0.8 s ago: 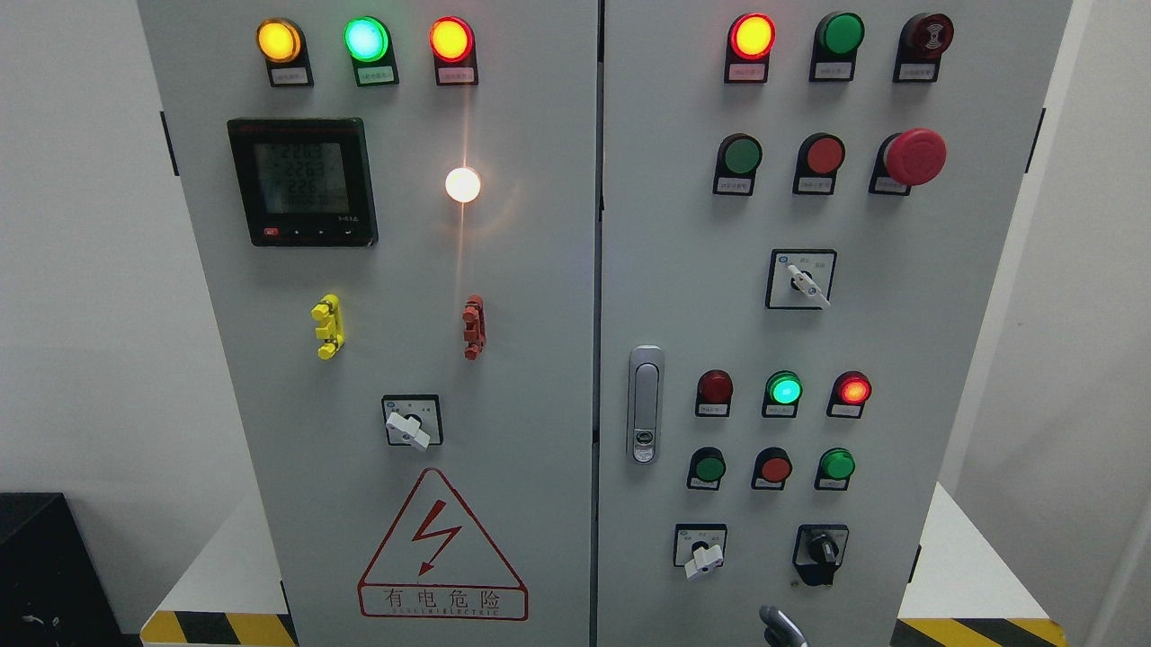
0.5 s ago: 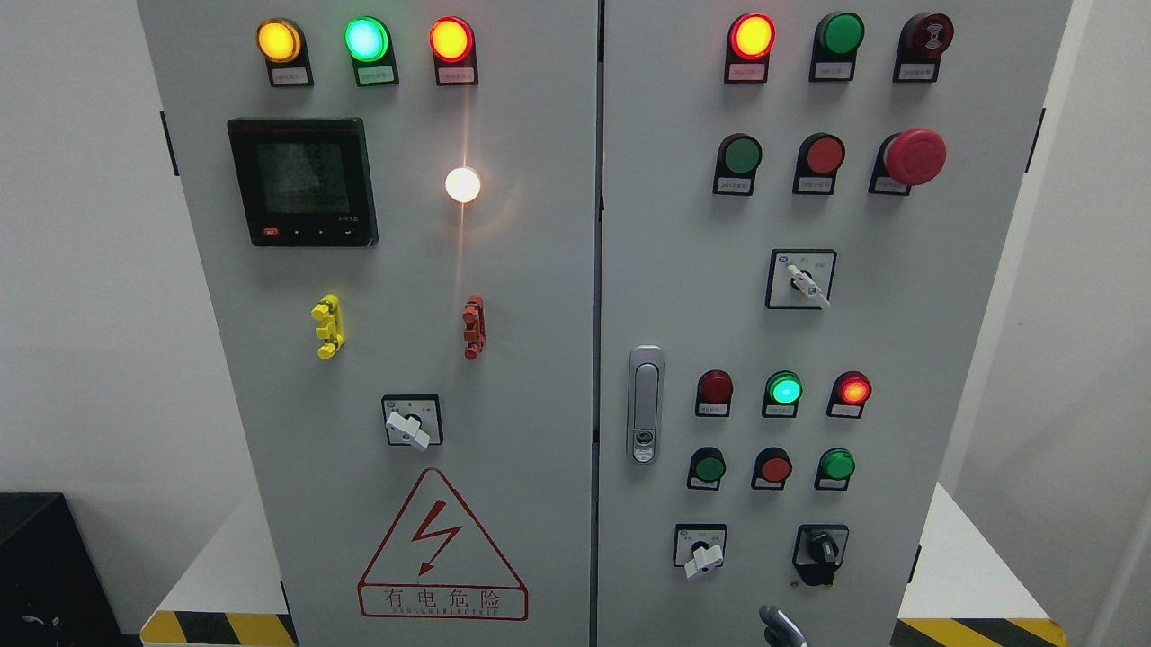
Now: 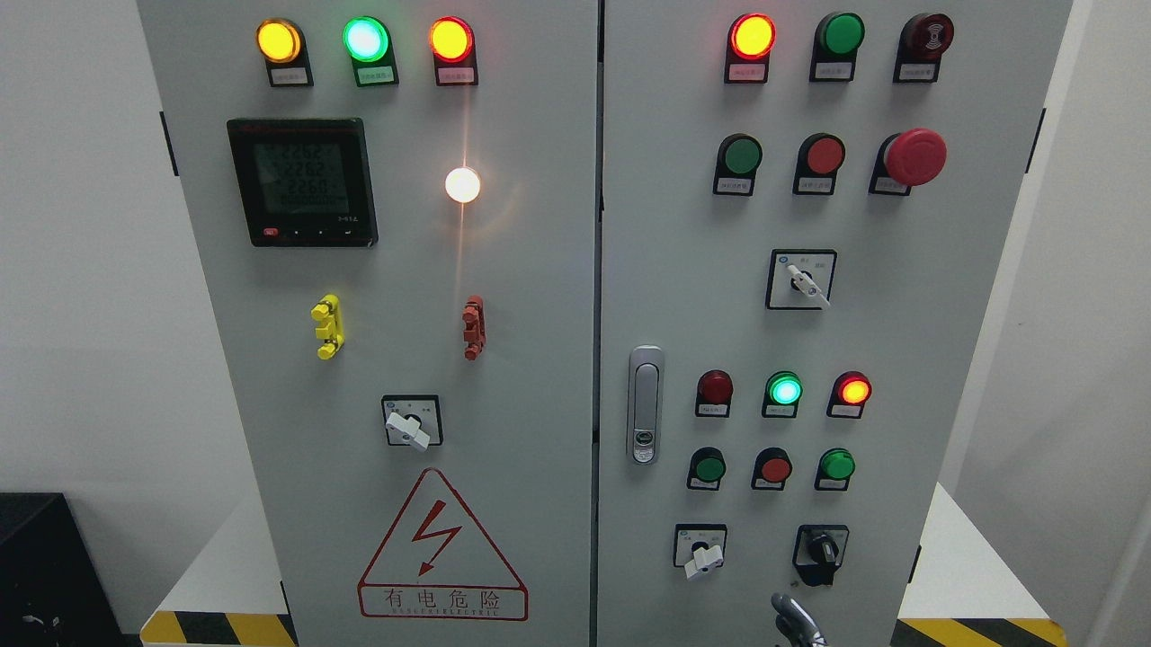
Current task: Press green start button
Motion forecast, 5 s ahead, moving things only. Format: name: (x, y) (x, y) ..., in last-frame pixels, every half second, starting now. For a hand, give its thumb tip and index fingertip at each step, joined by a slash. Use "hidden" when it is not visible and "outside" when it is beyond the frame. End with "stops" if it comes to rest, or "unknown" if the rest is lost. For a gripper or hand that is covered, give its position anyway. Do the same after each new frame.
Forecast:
five-fingered robot hand: (759, 645)/(777, 598) (751, 645)/(796, 569) (739, 639)/(794, 545) (723, 625)/(777, 525) (708, 611)/(760, 506) (693, 598)/(742, 491) (682, 584)/(726, 482) (674, 573)/(715, 473) (670, 566)/(709, 467) stops

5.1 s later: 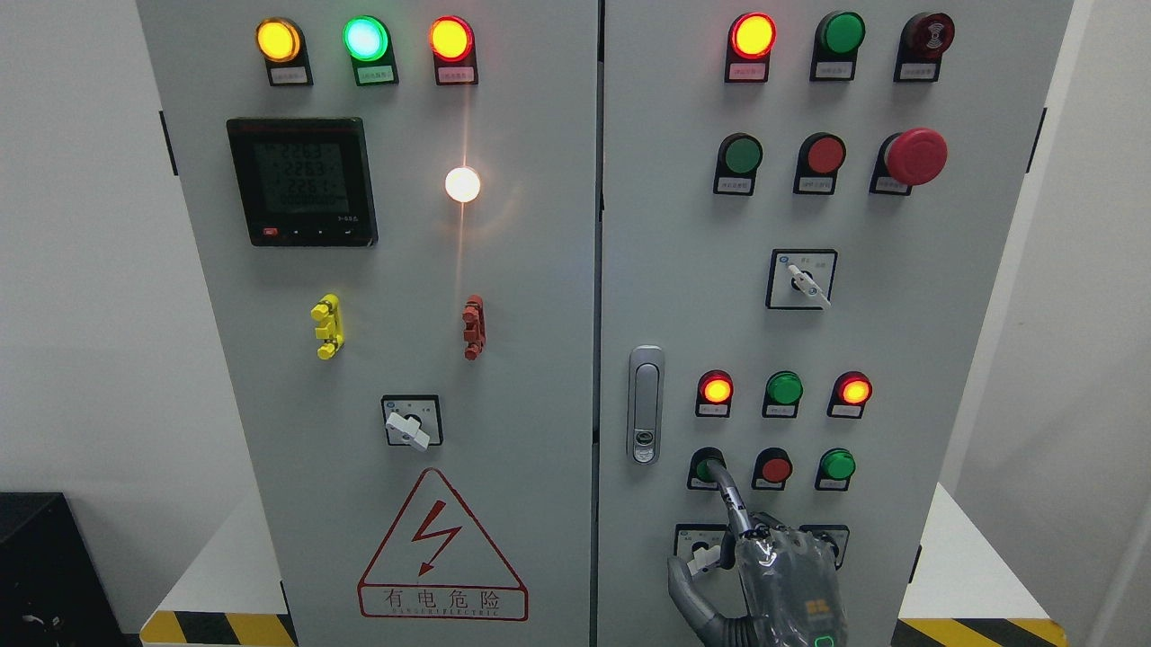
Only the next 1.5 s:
five-fingered robot hand: (674, 561)/(712, 465) (692, 568)/(730, 474) (716, 606)/(764, 508) (741, 637)/(788, 532)

